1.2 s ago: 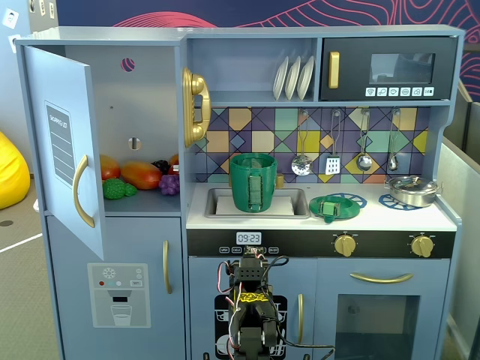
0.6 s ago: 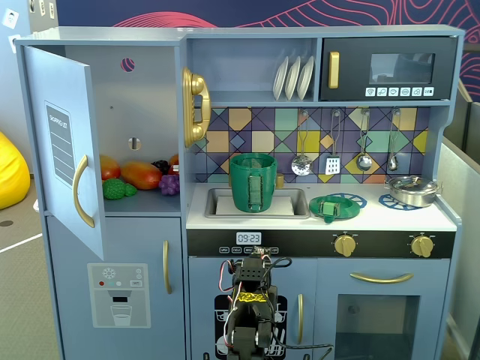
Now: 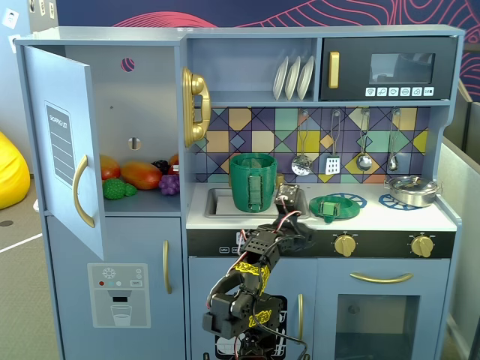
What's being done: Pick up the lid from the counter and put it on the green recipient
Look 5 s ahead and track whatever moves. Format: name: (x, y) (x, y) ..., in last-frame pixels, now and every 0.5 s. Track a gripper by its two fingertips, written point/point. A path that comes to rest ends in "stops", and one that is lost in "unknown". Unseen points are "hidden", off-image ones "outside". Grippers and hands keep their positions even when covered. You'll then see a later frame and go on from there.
green round lid: (335, 208) (335, 208) (335, 208) (335, 208) (335, 208) (333, 185) (310, 153) (267, 143) (256, 145) (253, 149) (253, 155)
black robot gripper: (298, 230)/(305, 232) (306, 222)/(321, 224) (315, 213)/(337, 215) (320, 208)/(343, 210) (323, 209)/(335, 210) (321, 185)/(333, 186) (301, 155)/(314, 156) (261, 145)/(275, 145) (251, 146)/(264, 146) (248, 149)/(261, 149) (248, 154)/(262, 154)

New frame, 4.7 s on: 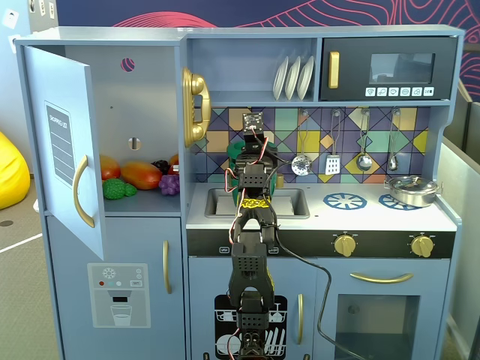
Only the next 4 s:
black robot gripper: (247, 150)/(260, 150) (249, 156)/(263, 156) (249, 158)/(263, 158) (243, 155)/(267, 155) (238, 146)/(269, 146) (240, 196)/(265, 196) (250, 252)/(260, 252) (251, 265)/(257, 265) (251, 265)/(257, 265)

